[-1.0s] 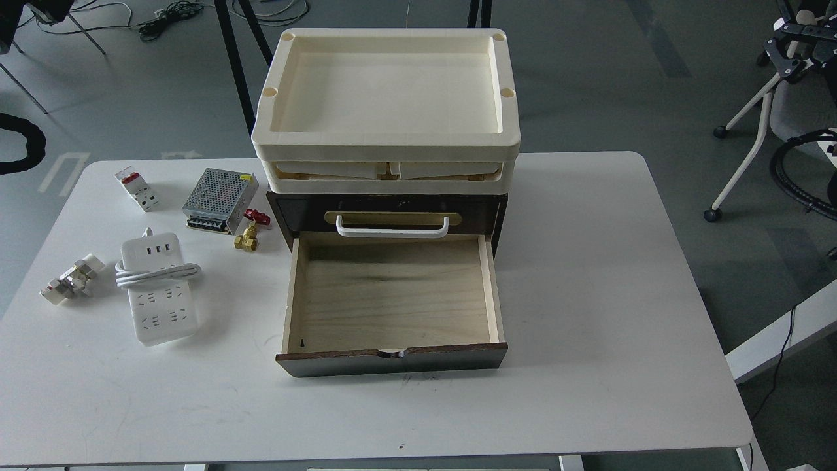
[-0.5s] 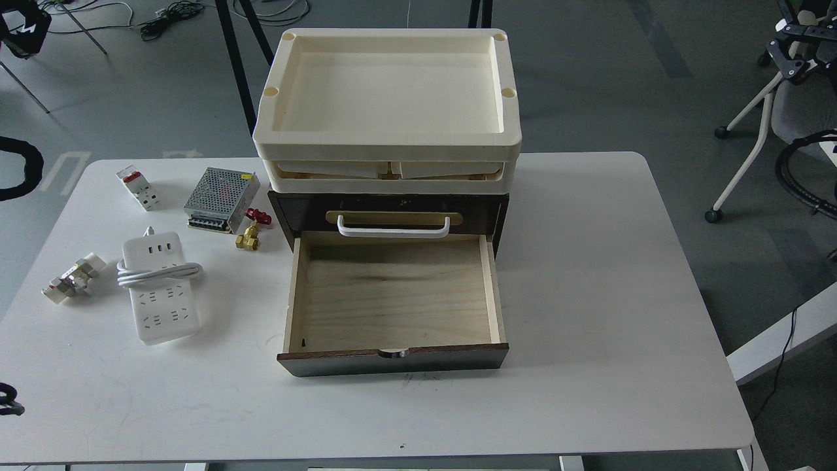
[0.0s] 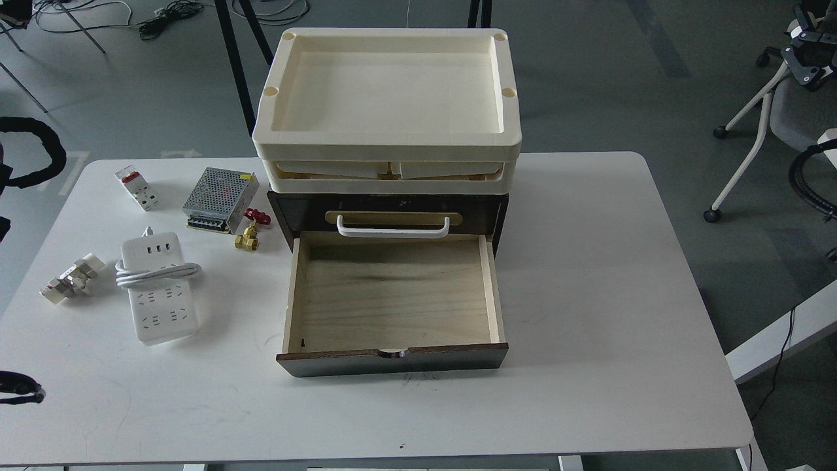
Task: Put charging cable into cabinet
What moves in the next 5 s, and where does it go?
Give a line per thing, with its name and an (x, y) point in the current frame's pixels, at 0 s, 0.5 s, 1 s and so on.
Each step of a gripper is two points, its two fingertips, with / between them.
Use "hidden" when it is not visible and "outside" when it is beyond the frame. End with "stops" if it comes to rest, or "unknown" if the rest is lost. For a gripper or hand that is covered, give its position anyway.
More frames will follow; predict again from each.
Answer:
white power strip with coiled cable: (158, 287) (158, 287) (158, 287) (158, 287) (158, 287) (158, 287) (158, 287) (158, 287) (158, 287) (158, 279) (159, 263)
robot's left gripper: outside outside outside (152, 56)/(106, 40) (111, 271)/(60, 240) (182, 270)/(141, 238) (203, 283)/(169, 261) (185, 283)/(152, 263) (176, 292)/(149, 276) (171, 282)/(160, 275) (170, 262)/(170, 262)
robot's right gripper: outside outside/(831, 18) outside outside outside outside/(831, 72) outside/(830, 77) outside/(827, 84) outside/(825, 89) outside/(826, 89) outside/(826, 96)

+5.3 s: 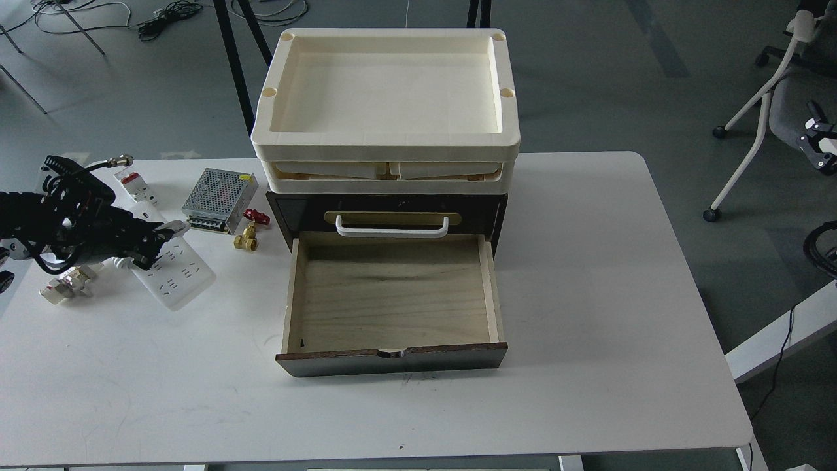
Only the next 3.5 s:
white power strip with coiled cable: (160, 254) (178, 298) (254, 302) (337, 286) (369, 290) (370, 292) (387, 293) (405, 296)
robot's left gripper: (156, 236)/(156, 236) (146, 268)/(146, 268) (275, 268)/(275, 268) (331, 261)/(331, 261) (340, 269)/(340, 269) (348, 267)/(348, 267) (349, 264)/(343, 277) (321, 248)/(319, 274)
robot's right gripper: outside/(827, 96) outside/(824, 99) outside/(826, 110) outside/(829, 113) outside/(834, 127) outside/(834, 133) stops

